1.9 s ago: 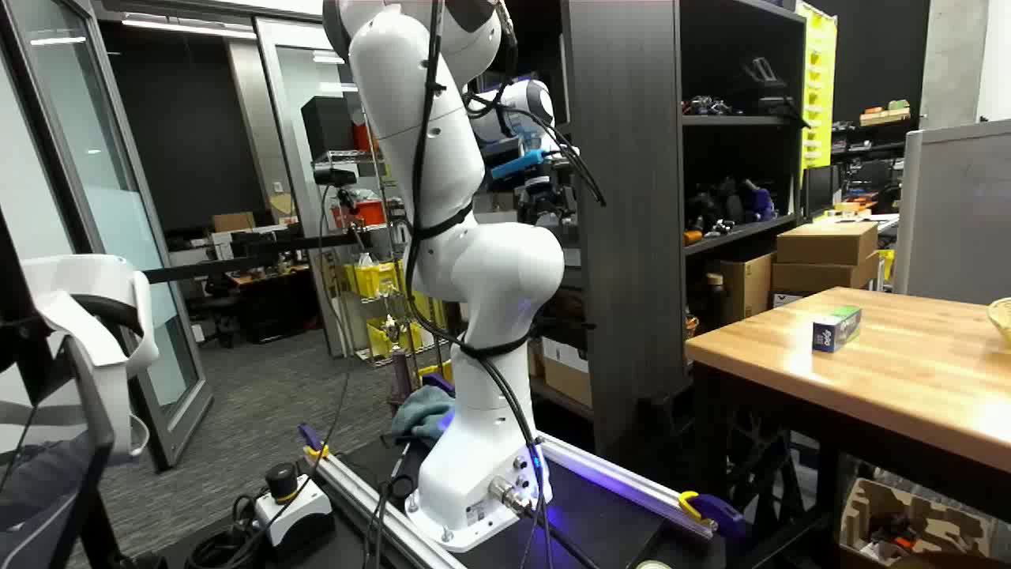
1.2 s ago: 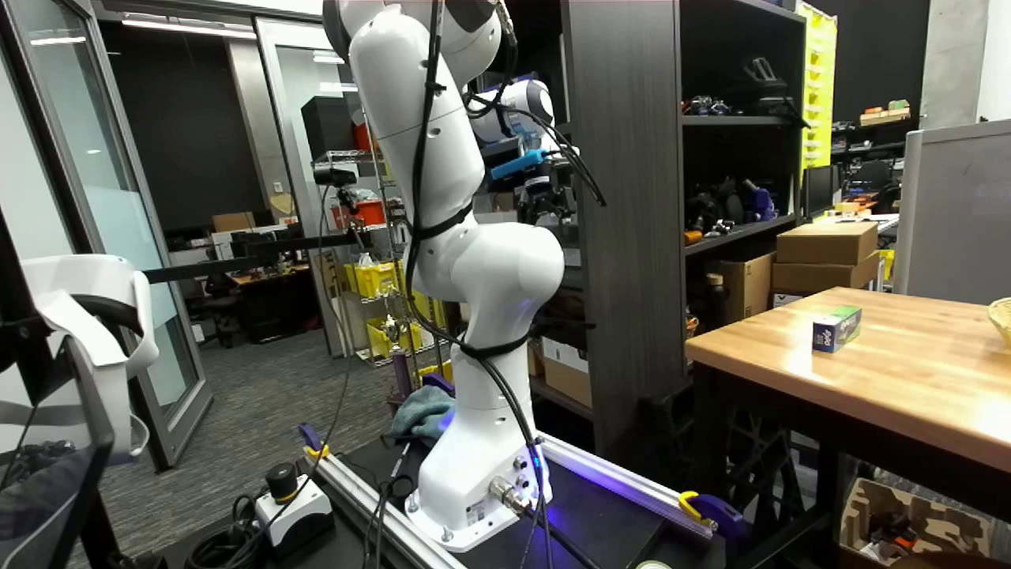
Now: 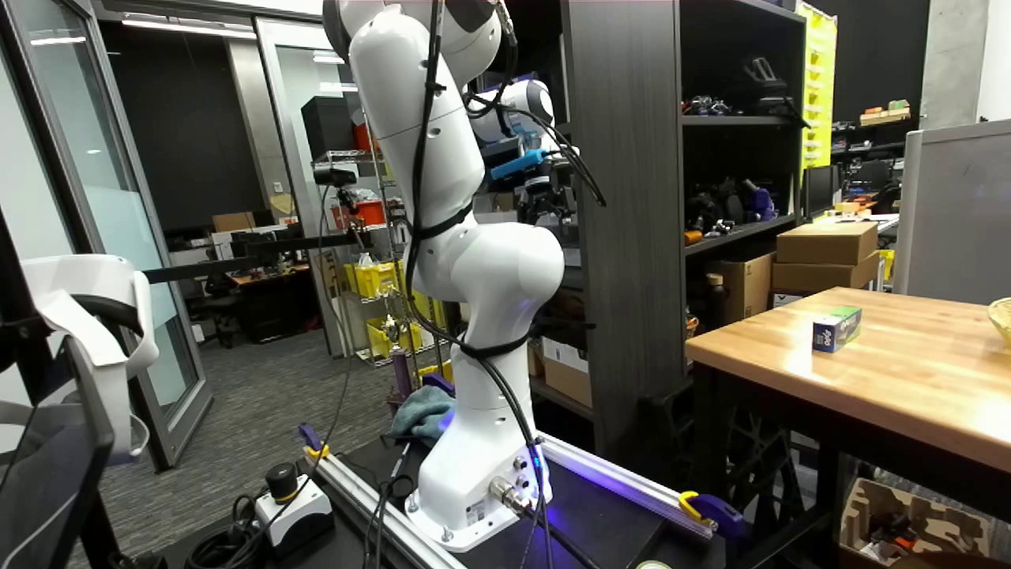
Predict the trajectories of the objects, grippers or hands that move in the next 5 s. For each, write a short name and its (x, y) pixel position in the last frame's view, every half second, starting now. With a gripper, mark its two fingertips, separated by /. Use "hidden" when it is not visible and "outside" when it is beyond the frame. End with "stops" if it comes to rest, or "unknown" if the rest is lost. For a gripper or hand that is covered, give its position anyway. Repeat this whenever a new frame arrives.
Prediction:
gripper: (563, 236)/(534, 242) (567, 237)/(539, 243) (586, 232)/(561, 237) (615, 225)/(592, 231) (638, 223)/(618, 230) (656, 230)/(638, 237) (693, 230)/(676, 237) (724, 230)/(705, 237) (738, 236)/(719, 239) (752, 245)/(732, 243) (766, 245)/(746, 244)

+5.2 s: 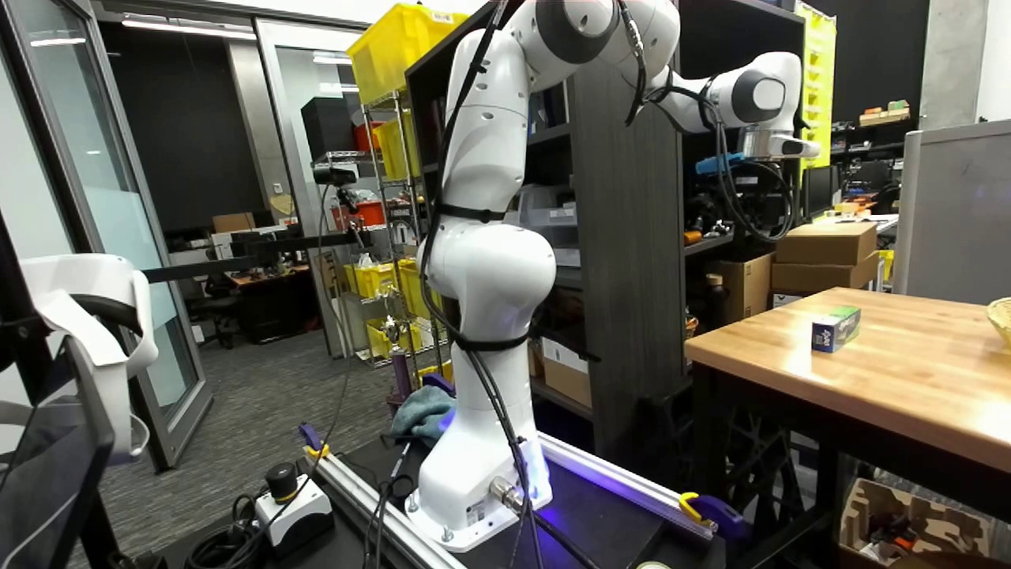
gripper: (759, 247)/(740, 242) (776, 250)/(755, 240) (795, 255)/(767, 248) (796, 248)/(756, 244) (816, 265)/(773, 263) (810, 288)/(769, 284) (805, 290)/(767, 281) (816, 291)/(778, 283) (821, 294)/(784, 285) (821, 296)/(784, 287) (838, 305)/(799, 296)

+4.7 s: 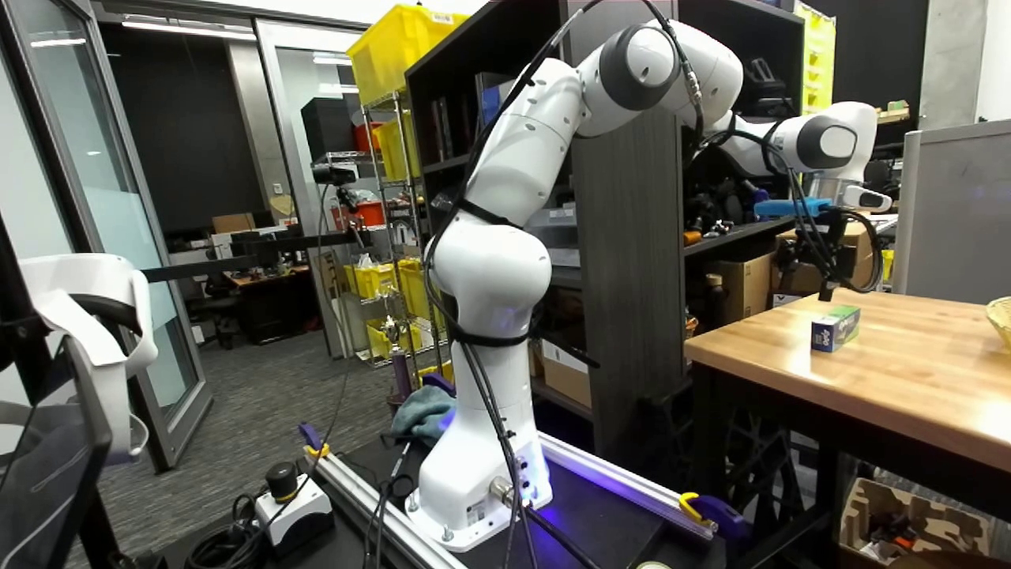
gripper: (823, 298)/(786, 289) (853, 306)/(812, 298) (869, 310)/(826, 300) (833, 299)/(795, 289) (824, 309)/(787, 297) (827, 314)/(790, 303) (837, 317)/(797, 305) (849, 321)/(808, 307) (842, 320)/(803, 305) (849, 330)/(809, 314) (851, 339)/(815, 324)

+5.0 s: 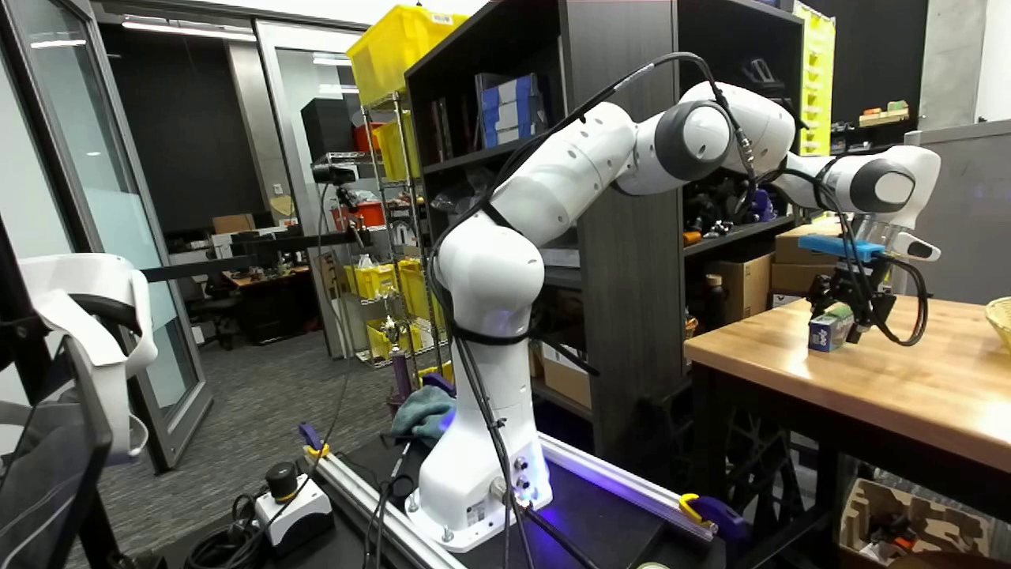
small blue and green box: (831, 329) (837, 329) (843, 322) (848, 303) (852, 284) (847, 278) (825, 276) (806, 273) (803, 270) (803, 255) (785, 244)
gripper: (851, 339)/(815, 324) (842, 338)/(826, 331) (846, 332)/(829, 325) (849, 313)/(833, 306) (855, 292)/(838, 286) (849, 288)/(831, 281) (824, 282)/(805, 275) (810, 282)/(790, 277) (808, 278)/(787, 273) (809, 265)/(787, 259) (791, 254)/(770, 247)

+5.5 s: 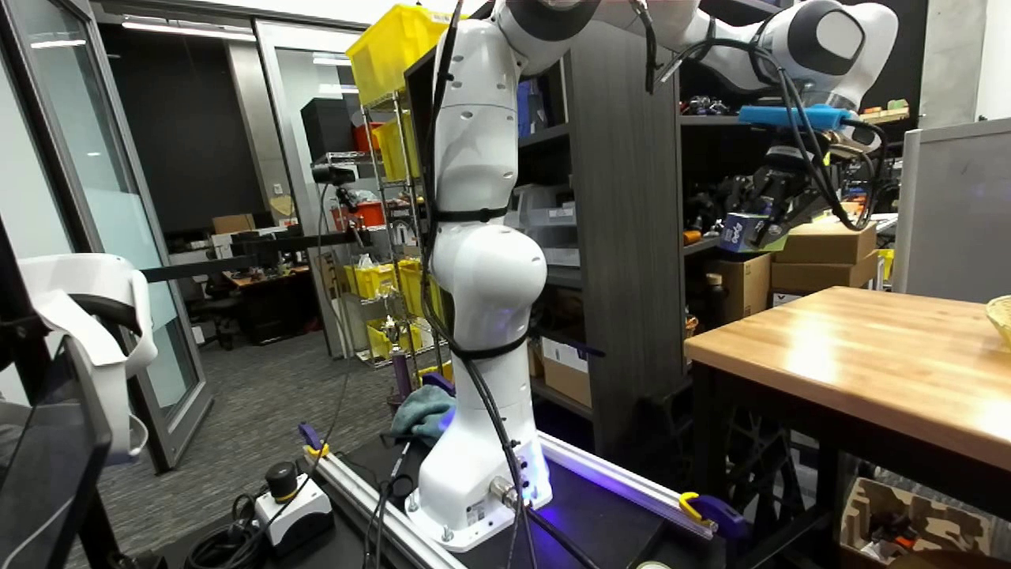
small blue and green box: (753, 234) (739, 237) (724, 240) (715, 242) (725, 245) (718, 252) (692, 252) (656, 248) (628, 254) (639, 254) (650, 253)
gripper: (759, 246)/(738, 239) (725, 244)/(705, 239) (706, 251)/(687, 249) (720, 252)/(700, 249) (735, 257)/(712, 254) (735, 268)/(709, 266) (704, 264)/(678, 260) (662, 259)/(640, 255) (626, 268)/(607, 266) (622, 266)/(604, 266) (649, 261)/(630, 259)

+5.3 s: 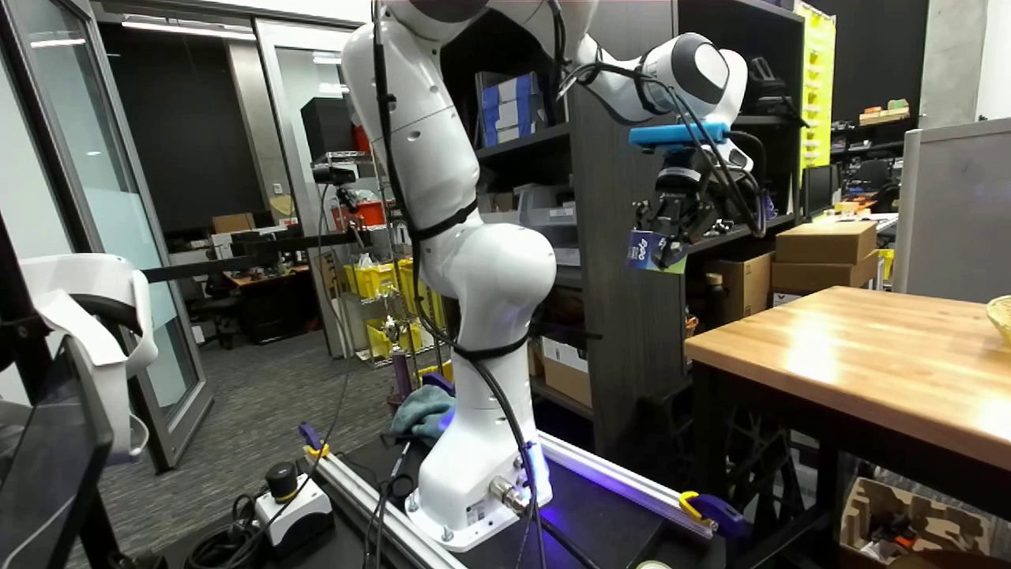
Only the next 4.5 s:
small blue and green box: (656, 253) (640, 252) (626, 261) (570, 291) hidden hidden hidden hidden hidden hidden
gripper: (663, 266)/(642, 262) (651, 263)/(629, 258) (634, 274)/(612, 272) (580, 303)/(561, 299) (480, 314)/(466, 308) (456, 301)/(447, 293) (464, 292)/(458, 282) (475, 273)/(469, 262) (481, 260)/(476, 249) (479, 247)/(475, 235)

